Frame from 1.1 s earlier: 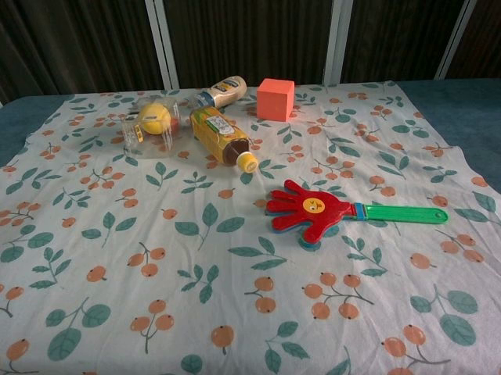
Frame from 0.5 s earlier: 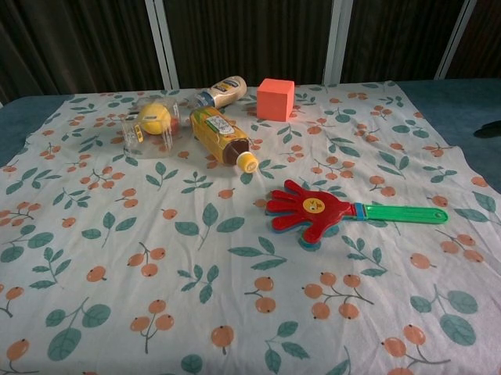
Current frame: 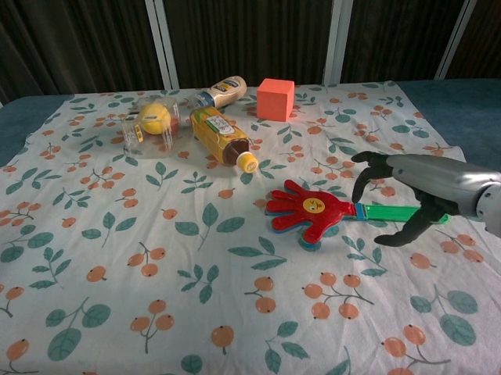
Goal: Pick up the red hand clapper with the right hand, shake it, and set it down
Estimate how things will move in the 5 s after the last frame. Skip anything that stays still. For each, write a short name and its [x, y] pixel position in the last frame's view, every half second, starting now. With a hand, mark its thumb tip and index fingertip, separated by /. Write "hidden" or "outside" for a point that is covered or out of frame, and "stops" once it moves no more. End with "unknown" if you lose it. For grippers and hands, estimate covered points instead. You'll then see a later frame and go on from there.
red hand clapper with green handle: [341, 211] [341, 211] [343, 212] [341, 212] [339, 211] [337, 206] [326, 186] [315, 138] [374, 41] [315, 192] [389, 30]
right robot hand: [376, 240]/[355, 201] [372, 227]/[360, 201] [379, 223]/[372, 204] [378, 223]/[371, 205] [376, 223]/[370, 204] [374, 216]/[369, 197] [365, 196]/[361, 179] [355, 161]/[353, 145] [405, 87]/[407, 69] [359, 205]/[355, 187] [409, 77]/[408, 65]

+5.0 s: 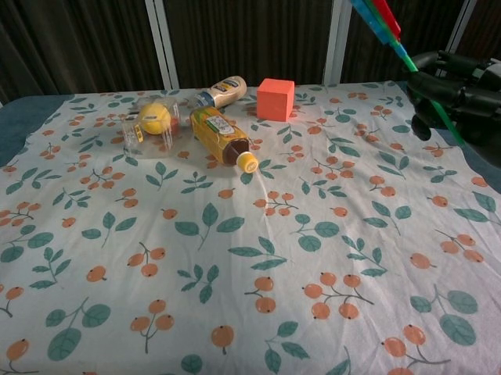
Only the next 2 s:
red hand clapper with green handle: [389, 30] [314, 152] [307, 221] [305, 226] [305, 226]
right robot hand: [409, 77]/[408, 65] [358, 178]/[349, 155] [348, 221]/[331, 190] [421, 220]/[384, 142] outside

